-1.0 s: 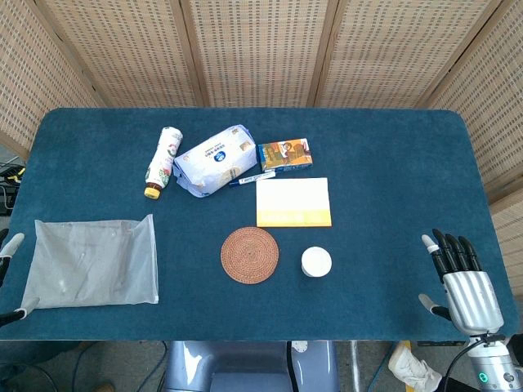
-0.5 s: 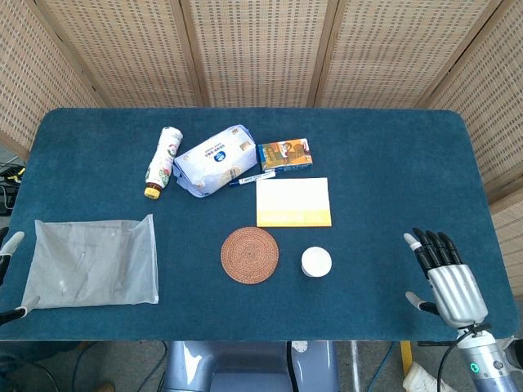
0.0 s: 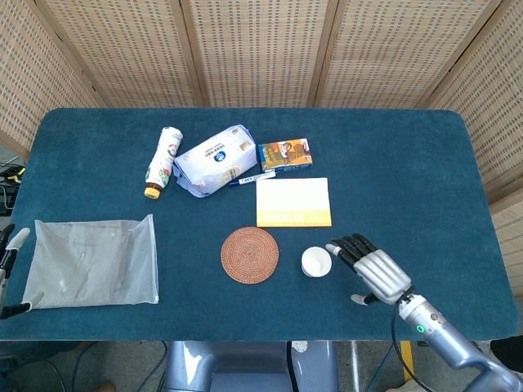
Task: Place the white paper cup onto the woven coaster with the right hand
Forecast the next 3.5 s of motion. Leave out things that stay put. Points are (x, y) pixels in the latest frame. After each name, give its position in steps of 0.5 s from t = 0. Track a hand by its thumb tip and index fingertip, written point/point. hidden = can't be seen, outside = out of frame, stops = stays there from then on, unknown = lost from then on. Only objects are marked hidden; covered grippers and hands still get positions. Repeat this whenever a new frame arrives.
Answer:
white paper cup: (316, 262) (316, 262) (313, 265) (288, 254) (251, 252) (248, 246) stops
left robot hand: (43, 294)/(28, 229) (47, 293)/(37, 229) (49, 292)/(39, 228) (48, 291)/(38, 227) (48, 289)/(39, 225) (49, 289)/(41, 225) (49, 290)/(39, 226) (44, 290)/(30, 226)
right robot hand: (353, 297)/(328, 247) (324, 287)/(295, 243) (319, 280)/(302, 249) (292, 269)/(275, 237) (256, 266)/(240, 236) (254, 265)/(230, 219) (272, 260)/(244, 211) (351, 251)/(333, 197)

